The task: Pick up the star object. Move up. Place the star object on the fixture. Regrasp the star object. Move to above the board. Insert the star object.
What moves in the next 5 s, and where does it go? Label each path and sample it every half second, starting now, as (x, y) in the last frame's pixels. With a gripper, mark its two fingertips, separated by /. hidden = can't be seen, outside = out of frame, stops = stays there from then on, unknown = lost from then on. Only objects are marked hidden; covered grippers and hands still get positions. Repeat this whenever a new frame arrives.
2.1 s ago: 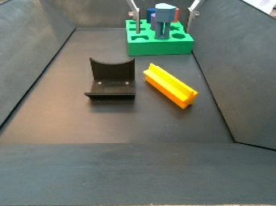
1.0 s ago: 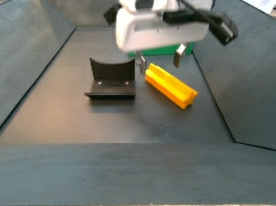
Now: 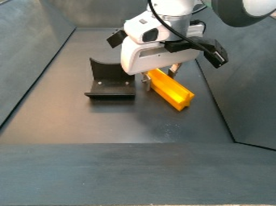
yellow star peg: (169, 87) (168, 88) (166, 83) (168, 68) (168, 56) (161, 45) (155, 34) (142, 30) (125, 32) (121, 32) (117, 32)
gripper: (152, 87)/(163, 84) (153, 87)/(165, 84) (151, 84)/(163, 81) (153, 70)/(165, 68) (154, 56)/(167, 53) (157, 30)/(171, 29) (144, 29)/(160, 29) (131, 31)/(147, 32) (119, 32)/(135, 33) (103, 22)/(120, 24) (102, 19)/(119, 21)

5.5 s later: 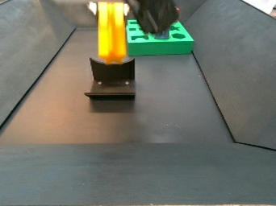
yellow star peg: (112, 31) (112, 44) (112, 58) (111, 63) stops
gripper: (103, 23)/(119, 23) (105, 52)/(119, 51) (105, 57)/(119, 56) (98, 57)/(123, 57) (91, 42)/(124, 42) (86, 15)/(123, 15) outside outside outside outside outside

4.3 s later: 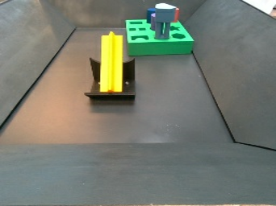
yellow star peg: (112, 63) (112, 63) (112, 63) (112, 63) (112, 63) (112, 63) (110, 61) (99, 43) (90, 26) hidden hidden
gripper: outside outside outside outside (91, 9)/(127, 7) (94, 36)/(127, 35) (103, 53)/(121, 52) (95, 33)/(110, 33) (82, 3)/(98, 2) outside outside

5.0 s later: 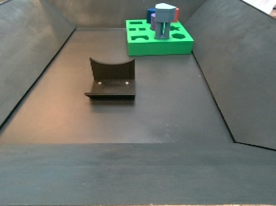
yellow star peg: hidden hidden hidden hidden hidden hidden (172, 0) (173, 0) (174, 1) (175, 8) (175, 11)

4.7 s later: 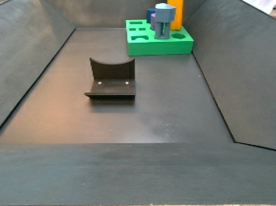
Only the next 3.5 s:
yellow star peg: (176, 11) (174, 11) (173, 10) (172, 10) (170, 10) stops
green board with pegs: (159, 37) (158, 37) (157, 36) (157, 36) (154, 35) (153, 35) stops

